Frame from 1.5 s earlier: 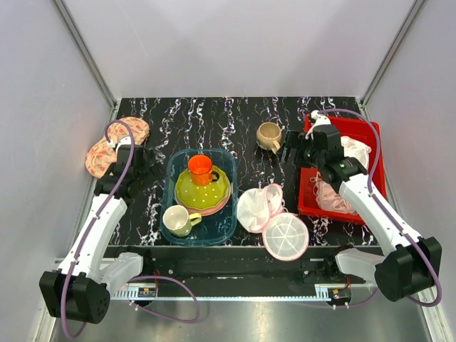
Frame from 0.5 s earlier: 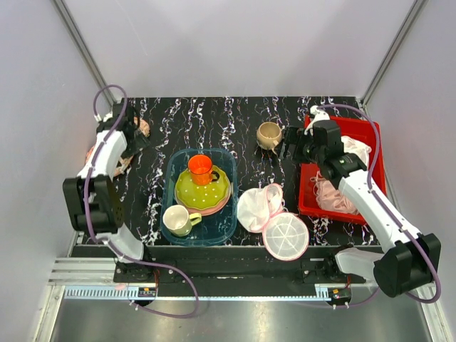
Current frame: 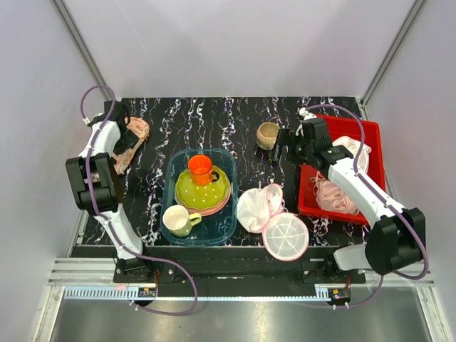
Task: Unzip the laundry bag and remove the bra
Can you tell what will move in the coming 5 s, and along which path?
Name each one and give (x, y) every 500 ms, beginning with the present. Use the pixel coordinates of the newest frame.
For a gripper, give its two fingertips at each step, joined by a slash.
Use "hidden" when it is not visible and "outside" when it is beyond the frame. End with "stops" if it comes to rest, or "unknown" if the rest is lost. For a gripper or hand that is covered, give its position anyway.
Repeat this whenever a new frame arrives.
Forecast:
peach floral mesh laundry bag: (118, 148) (119, 148) (119, 148) (119, 147) (116, 146) (113, 146) (114, 145) (120, 144) (137, 149) (178, 153) (217, 158)
robot's left gripper: (114, 163)/(130, 149) (131, 172)/(138, 153) (131, 171)/(131, 151) (131, 168)/(130, 161) (136, 166)/(136, 166) (130, 156)/(129, 141) (130, 160)/(128, 144) (126, 155)/(126, 155) (140, 144)/(140, 144) (162, 136)/(162, 136) (197, 149)/(197, 149)
robot's right gripper: (271, 154)/(292, 157) (264, 154)/(284, 157) (261, 152)/(281, 156) (259, 154)/(279, 158) (259, 153)/(279, 157) (259, 154)/(279, 157) (258, 154)/(278, 158) (258, 156)/(278, 160) (256, 152)/(276, 157) (251, 139)/(268, 146) (235, 146)/(248, 153)

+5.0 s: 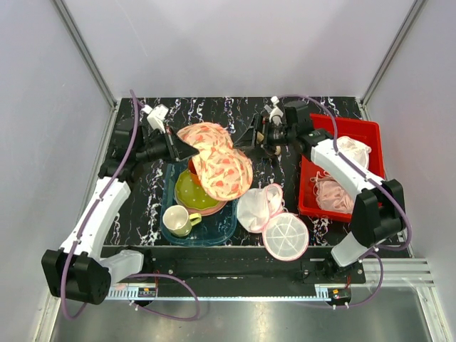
peach floral mesh laundry bag: (218, 160) (223, 164) (228, 168) (232, 167) (232, 164) (230, 166) (228, 170) (226, 174) (226, 173) (206, 155) (191, 154)
robot's left gripper: (198, 150)/(198, 150) (200, 155)/(200, 155) (189, 145)/(199, 144) (184, 152)/(202, 153) (190, 174)/(207, 171) (200, 175)/(218, 173) (207, 179)/(219, 175) (206, 173)/(217, 172) (216, 179)/(216, 179) (207, 158)/(207, 158) (192, 150)/(192, 150)
robot's right gripper: (234, 147)/(247, 154) (234, 160)/(234, 160) (237, 154)/(237, 154) (240, 149)/(240, 149) (240, 145)/(240, 145) (235, 149)/(235, 149) (236, 152)/(236, 152) (235, 154)/(235, 154) (233, 153)/(233, 153) (237, 153)/(252, 162) (221, 168)/(239, 171)

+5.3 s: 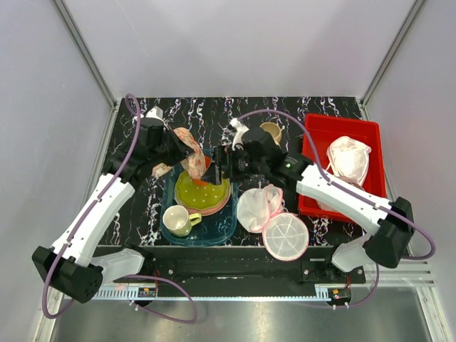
peach floral mesh laundry bag: (182, 153) (180, 152) (181, 149) (182, 151) (217, 151) (225, 144) (221, 136) (219, 138) (220, 140) (216, 137) (214, 131)
robot's left gripper: (192, 151)/(192, 151) (193, 148)/(193, 148) (195, 143)/(195, 143) (191, 140)/(195, 138) (165, 136)/(189, 133) (160, 154)/(184, 156) (167, 144)/(190, 151) (182, 136)/(199, 149) (195, 139)/(195, 139) (182, 136)/(182, 136) (185, 141)/(185, 141)
robot's right gripper: (203, 178)/(222, 175) (194, 170)/(212, 166) (195, 162)/(212, 160) (205, 157)/(205, 157) (224, 150)/(224, 150) (229, 146)/(229, 146) (240, 148)/(240, 148) (244, 158)/(244, 158) (244, 162)/(244, 162) (247, 158)/(262, 152) (245, 130)/(265, 114)

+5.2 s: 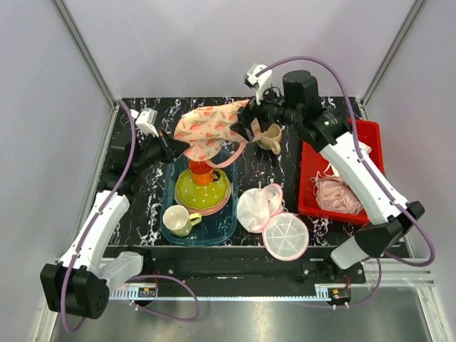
peach floral mesh laundry bag: (214, 129) (235, 142) (240, 153) (241, 159) (241, 166) (246, 173) (250, 173) stops
robot's left gripper: (189, 144)/(189, 144) (195, 145)/(195, 145) (201, 149)/(201, 149) (201, 148)/(201, 148) (200, 149)/(201, 149) (190, 120)/(208, 136) (222, 133)/(231, 132) (226, 134)/(233, 133) (231, 136)/(235, 135) (232, 136)/(236, 136) (235, 137)/(236, 137)
robot's right gripper: (231, 128)/(247, 107) (224, 136)/(233, 110) (227, 148)/(233, 123) (224, 152)/(229, 134) (224, 139)/(224, 139) (238, 153)/(238, 153) stops

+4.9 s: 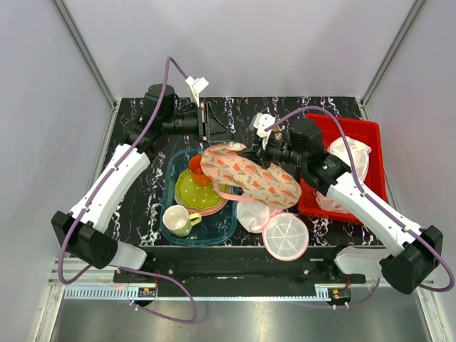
peach floral mesh laundry bag: (250, 175) (250, 175) (251, 176) (252, 171) (244, 163) (226, 154) (220, 160) (224, 165) (227, 159) (231, 162) (227, 158)
robot's left gripper: (235, 137)/(236, 137) (235, 140)/(237, 140) (235, 141)/(235, 141) (207, 134)/(207, 134) (205, 136)/(205, 136) (207, 116)/(207, 116) (224, 123)/(224, 123) (230, 130)/(230, 130) (224, 125)/(224, 125) (194, 122)/(194, 122) (208, 126)/(208, 126)
robot's right gripper: (239, 151)/(239, 151) (239, 151)/(239, 151) (240, 152)/(240, 152) (247, 144)/(247, 144) (249, 136)/(249, 136) (241, 136)/(258, 118) (243, 137)/(258, 110) (234, 149)/(241, 125) (249, 140)/(249, 140) (280, 141)/(280, 141) (264, 168)/(284, 158)

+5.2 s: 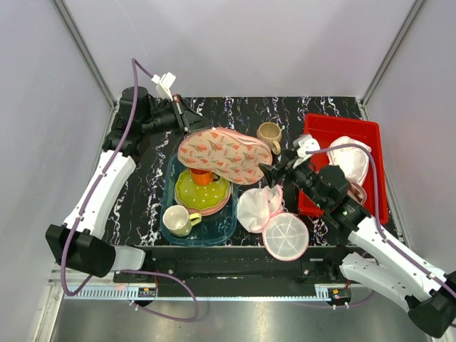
peach floral mesh laundry bag: (224, 155) (224, 158) (227, 163) (247, 159) (249, 148) (248, 148) (238, 145) (235, 146) (237, 152) (243, 153) (247, 145)
robot's left gripper: (212, 123)/(212, 123) (217, 126)/(217, 126) (220, 125)/(220, 125) (205, 122)/(205, 122) (201, 131)/(201, 131) (200, 127)/(205, 123) (204, 140)/(216, 138) (226, 162)/(242, 163) (238, 154)/(259, 160) (237, 156)/(260, 164) (235, 159)/(258, 169)
robot's right gripper: (260, 163)/(280, 150) (223, 148)/(236, 125) (222, 143)/(222, 143) (254, 135)/(254, 135) (256, 125)/(256, 125) (251, 111)/(251, 111) (248, 120)/(248, 120) (251, 123)/(251, 123) (254, 130)/(254, 130) (258, 132)/(258, 132) (258, 123)/(258, 123)

